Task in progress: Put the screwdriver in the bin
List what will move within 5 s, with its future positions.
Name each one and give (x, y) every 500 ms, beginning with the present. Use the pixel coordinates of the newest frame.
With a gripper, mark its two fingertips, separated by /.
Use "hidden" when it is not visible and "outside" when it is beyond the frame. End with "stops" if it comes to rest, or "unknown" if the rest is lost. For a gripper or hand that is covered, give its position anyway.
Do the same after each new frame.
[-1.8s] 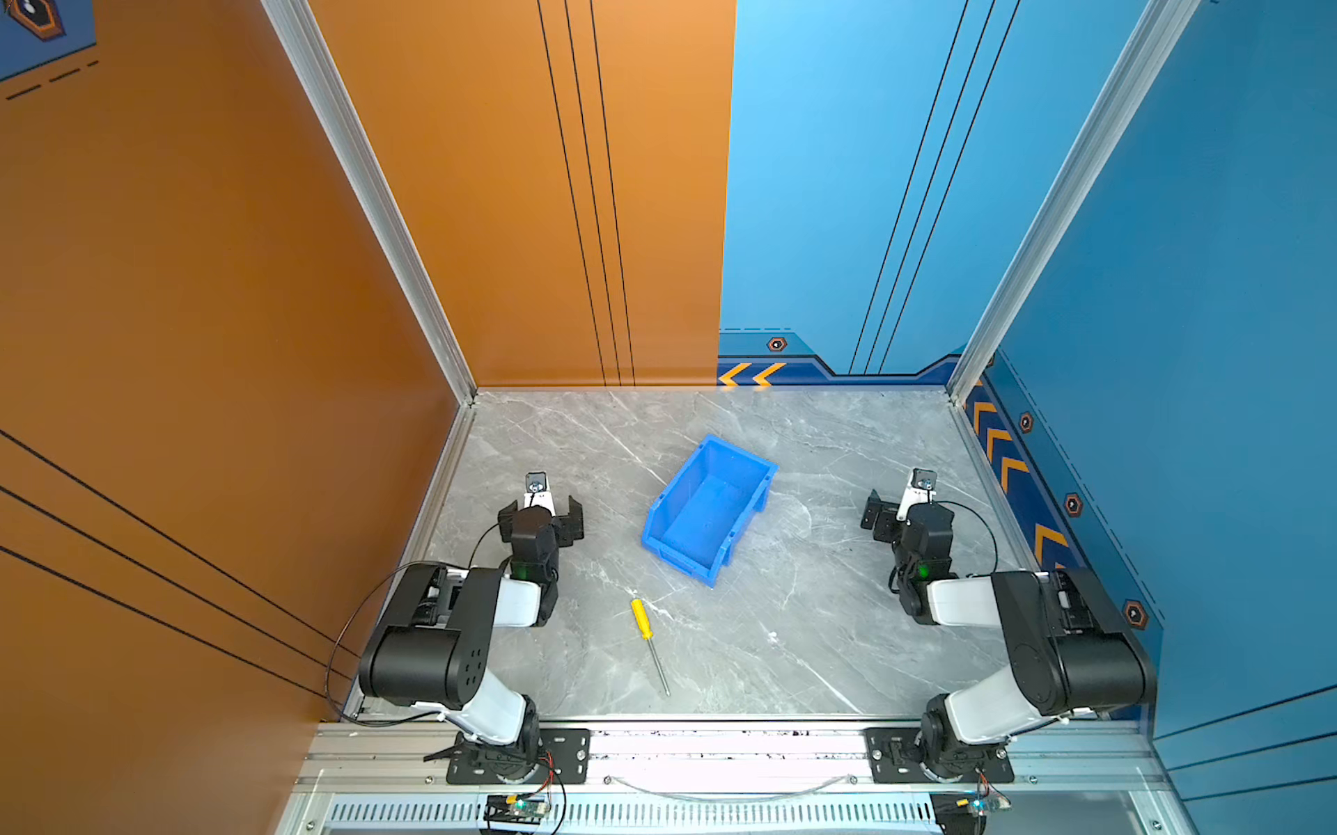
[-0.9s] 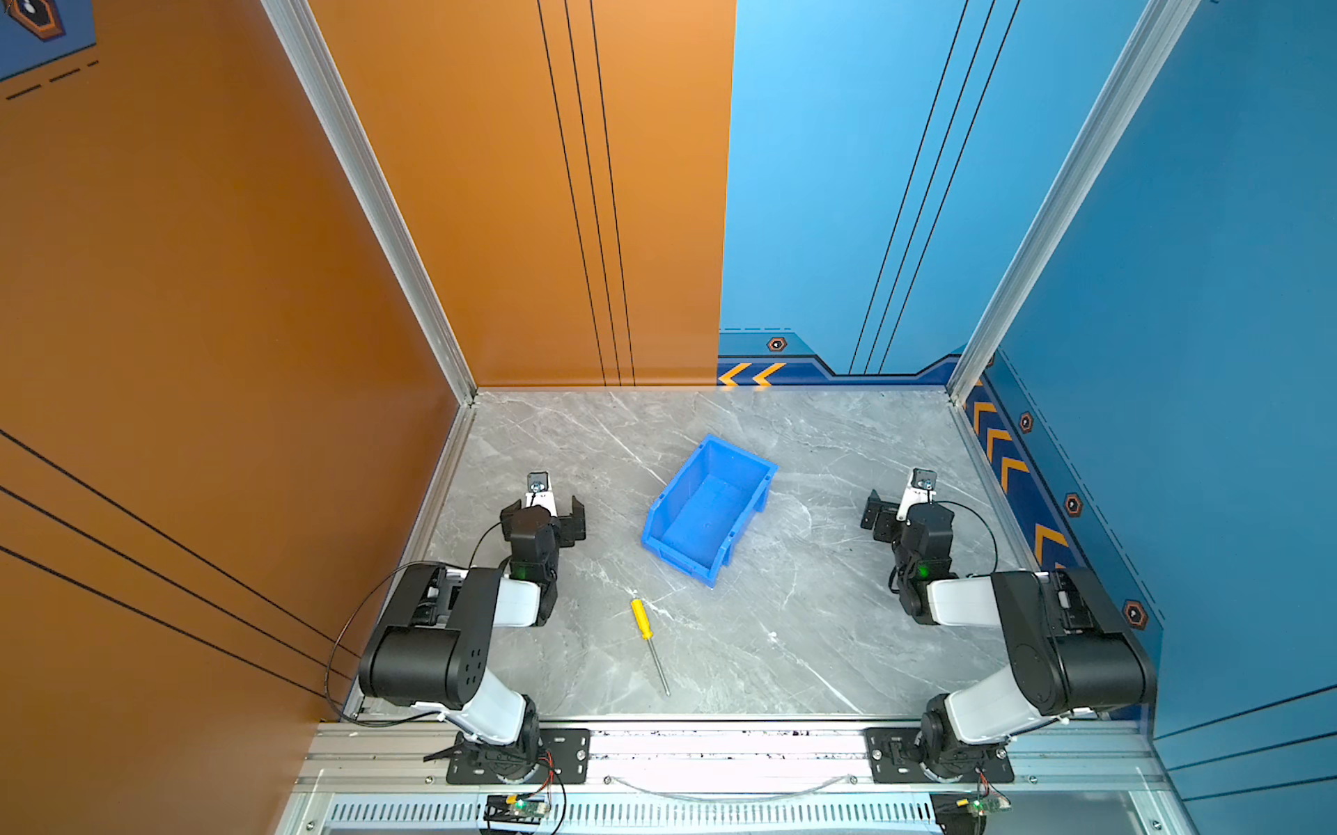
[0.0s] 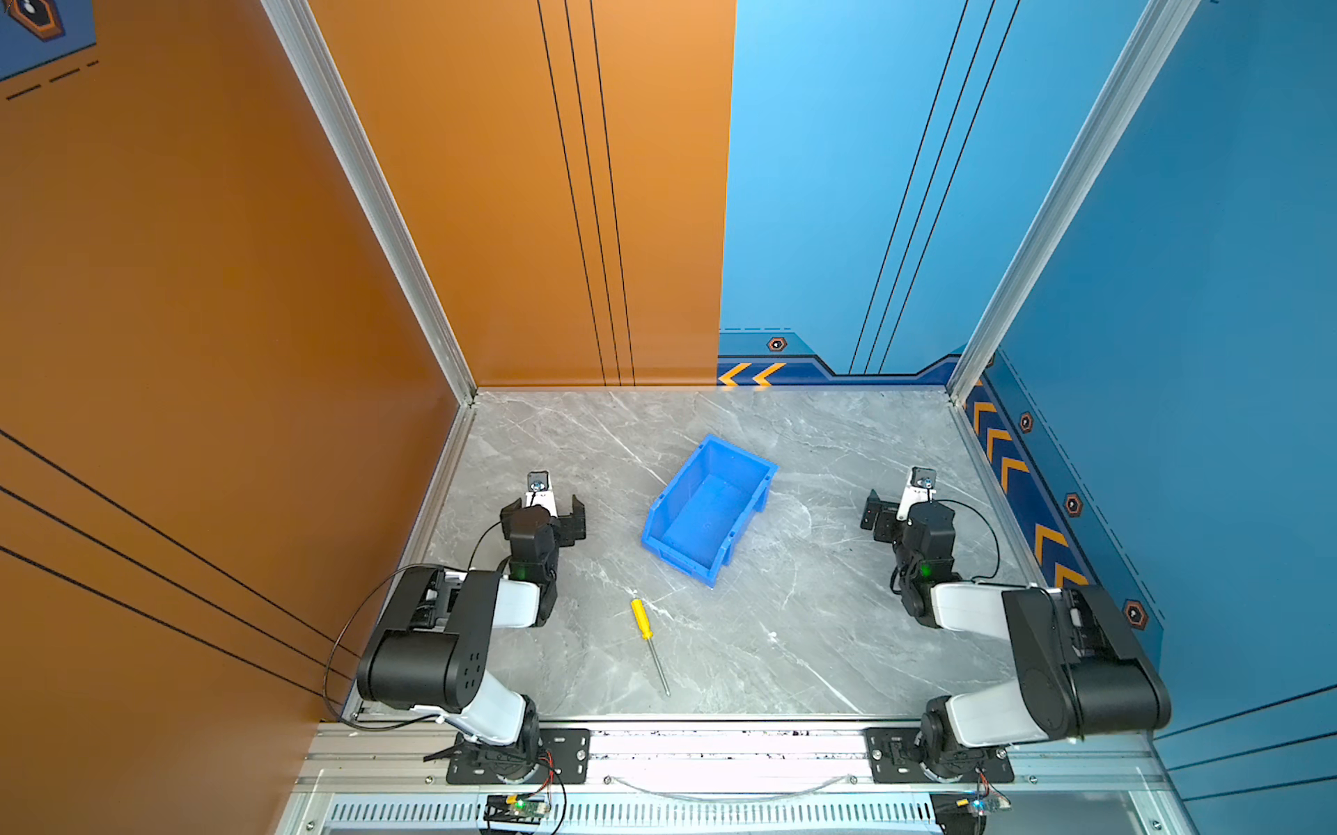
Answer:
yellow-handled screwdriver: (648, 641) (648, 641) (648, 641) (648, 641) (648, 641) (649, 645) (648, 635) (657, 593) (700, 495) (708, 489) (711, 501)
robot's left gripper: (523, 501)/(574, 499) (508, 497)/(562, 489) (562, 519)/(618, 518) (605, 579)/(659, 572) (611, 604)/(654, 598) (634, 617)/(660, 613) (645, 614)/(654, 613) (654, 558)/(663, 559) (709, 466)/(717, 470) (720, 467)/(727, 470) (725, 478)/(732, 482)
robot's right gripper: (873, 492)/(927, 500) (864, 491)/(921, 497) (809, 528)/(865, 531) (756, 547)/(806, 527) (758, 555)/(809, 530) (772, 556)/(824, 530) (797, 548)/(852, 524) (820, 525)/(876, 513) (810, 503)/(864, 494) stops

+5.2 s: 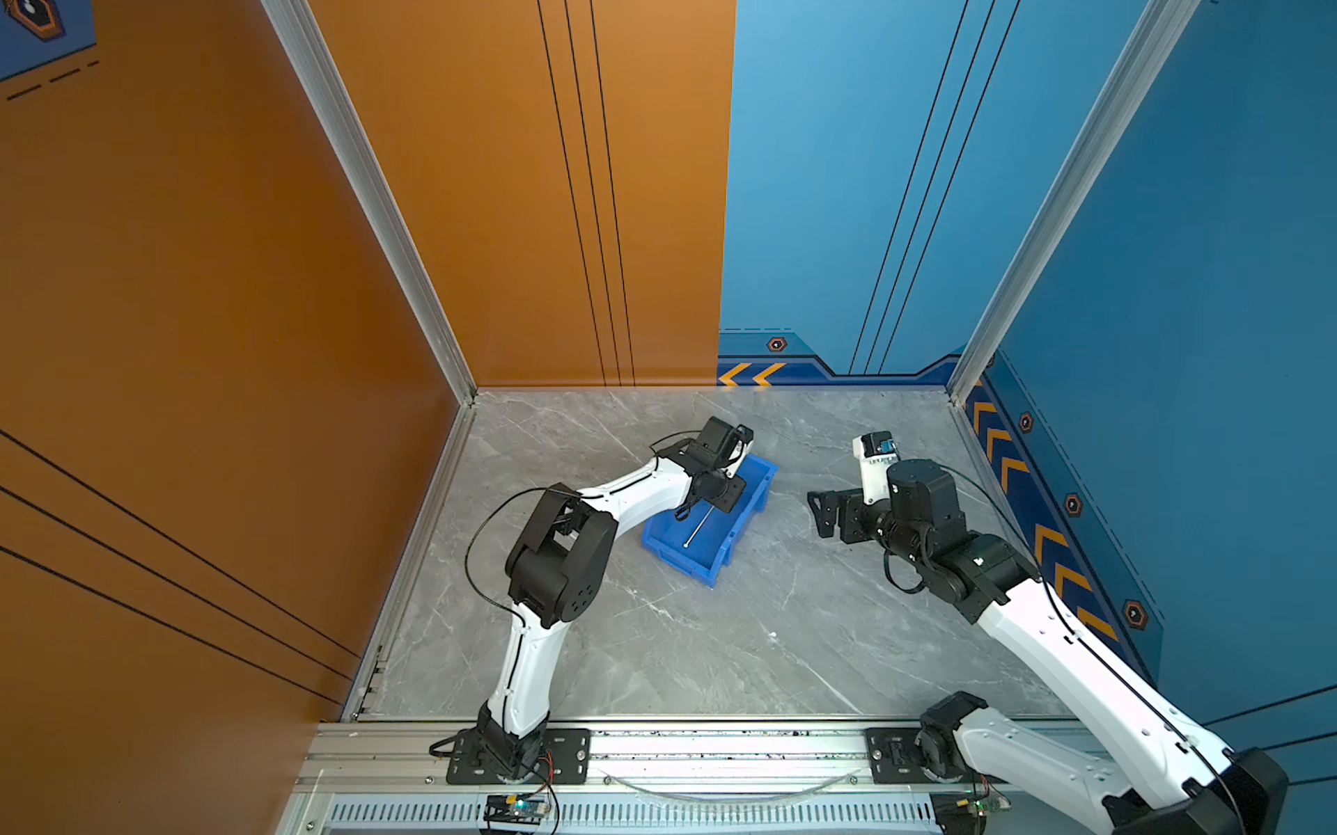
robot's left gripper: (726, 486)/(733, 490) (724, 495)/(731, 498) (720, 491)/(735, 500) (719, 477)/(738, 488) (710, 477)/(738, 495) (649, 503)/(689, 523) (566, 516)/(621, 526) (523, 529)/(580, 528) (516, 539)/(571, 539) (512, 527)/(564, 522) (509, 506)/(561, 499)
robot's right gripper: (810, 496)/(864, 488) (814, 494)/(868, 487) (815, 492)/(870, 486) (827, 491)/(882, 485) (851, 499)/(907, 500) (885, 503)/(945, 514) (899, 527)/(960, 542) (899, 548)/(960, 561) (898, 550)/(958, 564) (891, 542)/(949, 553) (877, 520)/(932, 528)

